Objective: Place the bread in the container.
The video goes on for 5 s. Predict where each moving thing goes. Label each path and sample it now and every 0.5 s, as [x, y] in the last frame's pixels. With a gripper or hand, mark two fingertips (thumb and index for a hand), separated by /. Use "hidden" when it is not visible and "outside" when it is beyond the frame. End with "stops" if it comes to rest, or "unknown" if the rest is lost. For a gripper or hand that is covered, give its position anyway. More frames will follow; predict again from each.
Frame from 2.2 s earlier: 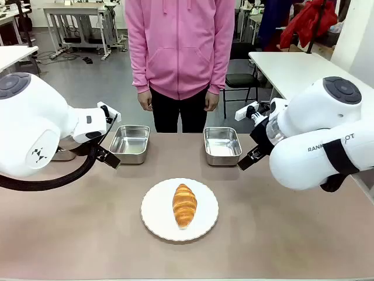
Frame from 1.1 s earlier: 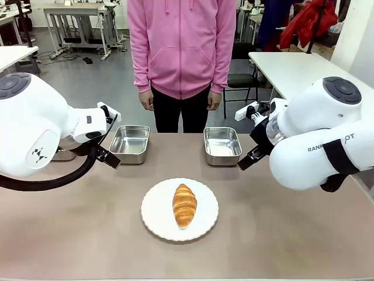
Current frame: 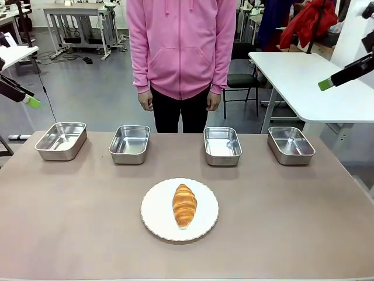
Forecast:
robot's left gripper: [37, 106]/[33, 97] [37, 105]/[33, 96] [14, 95]/[13, 85] [4, 91]/[6, 82] outside/[1, 75] stops
robot's right gripper: [339, 77]/[318, 86] [331, 74]/[309, 85] [369, 59]/[348, 68] outside/[368, 63] outside outside stops

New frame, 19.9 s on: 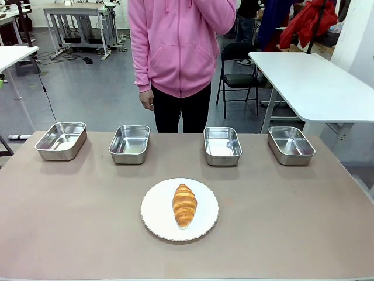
hand on the left: [151, 105]/[152, 110] [151, 105]/[152, 110] [151, 106]/[152, 111] [151, 107]/[151, 112] [153, 108]/[153, 113] [144, 113]/[141, 119] [142, 118]/[138, 122] [142, 123]/[137, 125] stops
hand on the right: outside outside [206, 105]/[208, 108] [206, 106]/[206, 109] [210, 107]/[209, 110] [213, 107]/[212, 110] [221, 108]/[220, 112] [230, 111]/[229, 114] [227, 110]/[225, 114] [217, 108]/[216, 112] [209, 107]/[208, 110]
robot's left gripper: outside/[2, 76] outside/[2, 76] outside/[2, 76] outside/[2, 76] outside/[2, 76] outside/[2, 76] outside/[2, 76] outside/[2, 76] outside/[2, 76] [43, 62]/[43, 57] [132, 78]/[118, 72]

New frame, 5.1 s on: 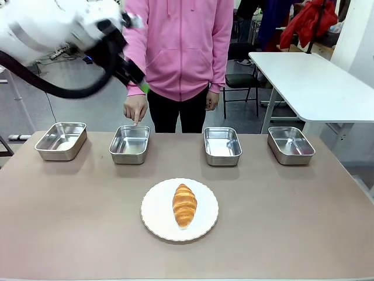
croissant: [185, 205] [185, 205] [185, 205] [185, 205] [185, 205] [185, 205] [185, 205] [185, 205] [184, 205] [182, 199] [178, 190]
robot's left gripper: [144, 88]/[128, 81] [173, 139]/[148, 135] [175, 144]/[150, 141] [178, 146]/[152, 143] [195, 169]/[167, 168] [204, 192]/[175, 192] [202, 201]/[172, 201] [201, 206]/[172, 205] [194, 209]/[177, 208] [193, 208]/[180, 207] [186, 191]/[173, 190]

